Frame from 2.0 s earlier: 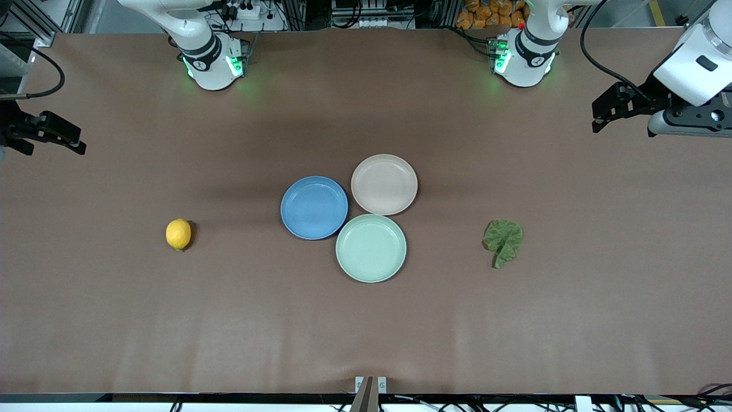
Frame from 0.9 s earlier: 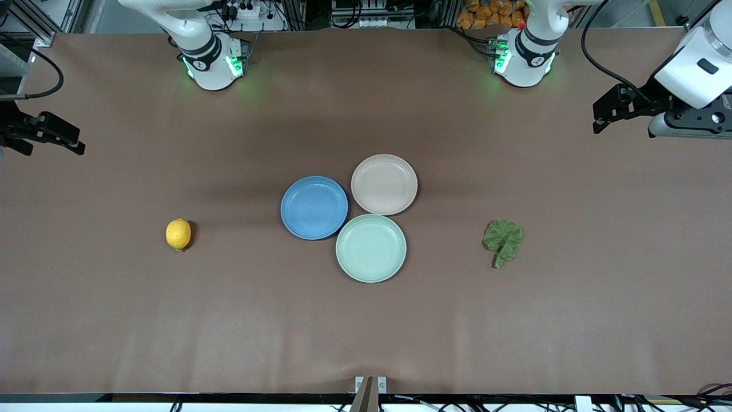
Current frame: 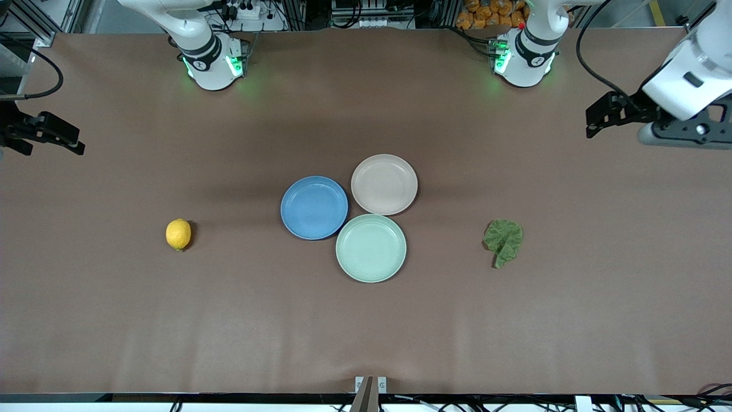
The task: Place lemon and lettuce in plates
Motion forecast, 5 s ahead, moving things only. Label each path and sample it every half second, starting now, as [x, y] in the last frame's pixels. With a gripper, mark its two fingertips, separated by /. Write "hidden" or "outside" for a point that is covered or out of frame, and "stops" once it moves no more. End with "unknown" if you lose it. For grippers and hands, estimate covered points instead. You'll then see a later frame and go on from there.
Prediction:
robot's left gripper: [589, 135]/[638, 139] [563, 155]/[610, 160] [545, 177]/[588, 183] [529, 200]/[567, 211] [505, 217]/[539, 230] [500, 219]/[531, 234] [494, 224]/[524, 238] [494, 228]/[522, 243] [492, 229]/[520, 244] [491, 229]/[518, 243] [500, 237]/[512, 243]
robot's right gripper: [33, 151]/[81, 150] [33, 151]/[81, 150] [33, 151]/[81, 150] [33, 151]/[81, 150] [33, 151]/[81, 150] [33, 151]/[81, 150] [33, 151]/[80, 150] [33, 151]/[80, 151] [40, 157]/[87, 157] [61, 183]/[105, 183] [92, 204]/[131, 203]

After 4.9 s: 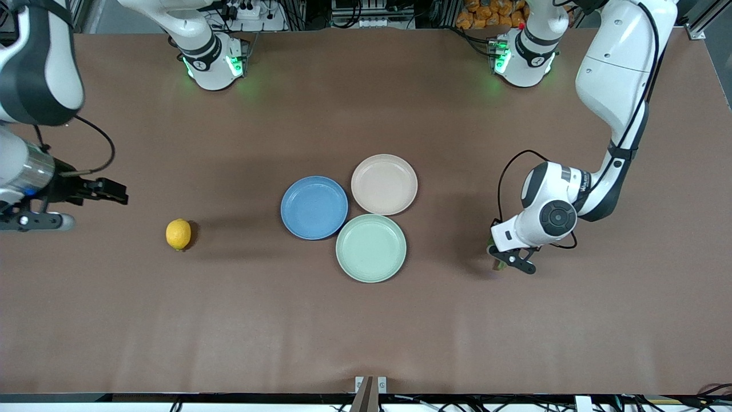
yellow lemon: [178, 235] [178, 235] [178, 235] [178, 235] [178, 235] [178, 235] [178, 235] [180, 236] [180, 238] [186, 240] [214, 237]
green lettuce leaf: [503, 244] [505, 246] [506, 248] [505, 249] [502, 248] [496, 245] [482, 237] [459, 227] [418, 205] [391, 187] [385, 181]
robot's left gripper: [497, 235]/[515, 243] [503, 242]/[504, 242] [502, 245]/[503, 245] [497, 245]/[499, 245] [488, 243]/[489, 243] [483, 240]/[484, 240] [466, 234]/[467, 234] [442, 223]/[444, 223] [401, 198]/[402, 198] [383, 182]/[384, 182] [379, 176]/[384, 176]
robot's right gripper: [83, 200]/[124, 200] [110, 210]/[147, 209] [132, 218]/[166, 217] [151, 222]/[182, 222] [162, 228]/[192, 227] [167, 231]/[196, 231] [170, 232]/[198, 232] [177, 234]/[194, 233] [175, 235]/[193, 235] [179, 238]/[197, 237] [205, 236]/[224, 234]

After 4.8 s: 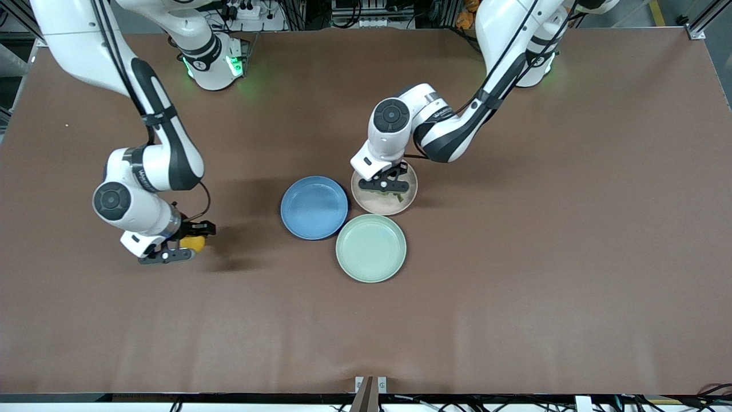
yellow lemon: [193, 239] [237, 232] [278, 218] [293, 212] [309, 206] stops
robot's left gripper: [381, 177]/[382, 177] [372, 175]/[389, 176] [375, 189]/[406, 189] [409, 217]/[442, 216] [449, 236]/[483, 235] [484, 235]/[519, 235] [499, 219]/[535, 221] [519, 199]/[557, 202] [537, 193]/[579, 194] [543, 171]/[588, 173] [563, 149]/[612, 150]
robot's right gripper: [188, 237]/[206, 235] [233, 232]/[253, 229] [273, 217]/[291, 213] [294, 204]/[312, 200] [301, 204]/[319, 200] [307, 204]/[324, 200] [306, 205]/[323, 201] [297, 208]/[326, 203] [291, 214]/[321, 210] [263, 221]/[295, 216] [204, 232]/[239, 227]

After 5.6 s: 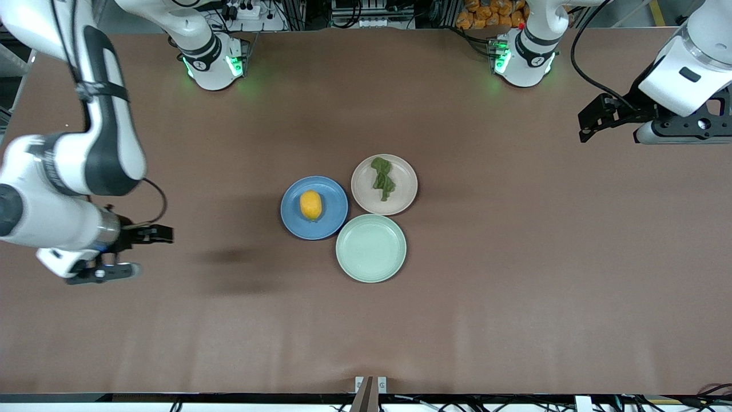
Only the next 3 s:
robot's right gripper: [132, 244]/[170, 239] [83, 232]/[124, 229] [59, 204]/[100, 202] [37, 168]/[80, 166] [22, 155]/[67, 154] stops

